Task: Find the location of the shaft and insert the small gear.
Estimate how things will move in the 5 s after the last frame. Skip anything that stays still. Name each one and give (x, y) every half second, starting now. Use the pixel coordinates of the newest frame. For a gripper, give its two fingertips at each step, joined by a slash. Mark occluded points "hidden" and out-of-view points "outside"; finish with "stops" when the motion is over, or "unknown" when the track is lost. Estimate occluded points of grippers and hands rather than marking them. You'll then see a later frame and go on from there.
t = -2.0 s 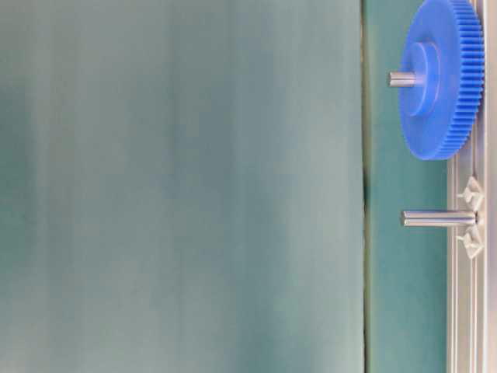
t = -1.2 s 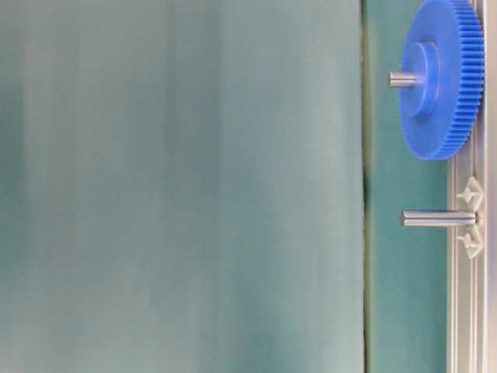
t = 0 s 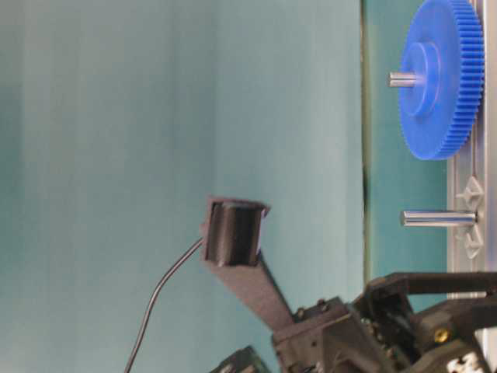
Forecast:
small blue gear: hidden hidden hidden hidden (397, 267) (402, 239) (404, 218) (404, 206) (402, 209) (401, 215) (402, 218)
black robot gripper: outside outside outside outside (365, 258)/(390, 274) (373, 231)/(397, 242) (377, 209)/(401, 218) (377, 195)/(399, 207) (376, 198)/(398, 210) (376, 204)/(397, 217) (374, 208)/(396, 221)

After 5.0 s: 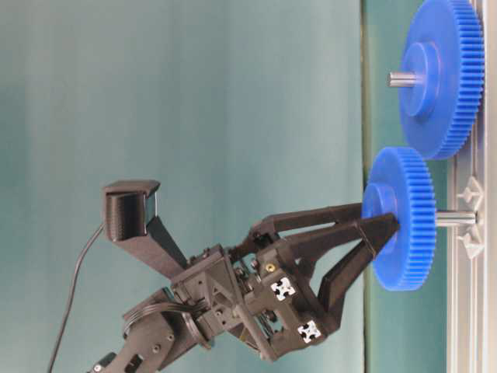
small blue gear: (401, 218) (440, 218) (457, 218) stops
black robot gripper: (375, 208)/(397, 221) (348, 212)/(375, 223) (289, 234)/(309, 250) (239, 269)/(247, 291) (236, 298)/(241, 323) (231, 306)/(231, 330) (223, 311)/(221, 336) stops

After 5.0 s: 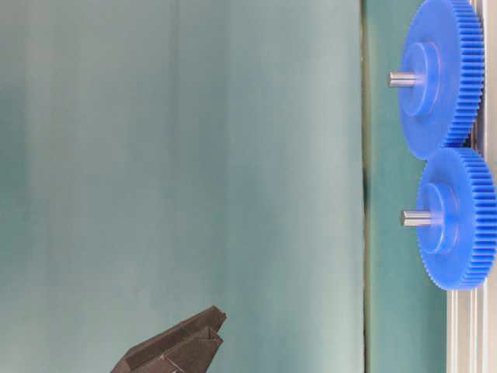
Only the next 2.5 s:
black robot gripper: (223, 312)/(221, 338) (227, 315)/(225, 340) (232, 315)/(232, 340) (251, 323)/(255, 350) (270, 332)/(278, 360) (285, 339)/(296, 368)

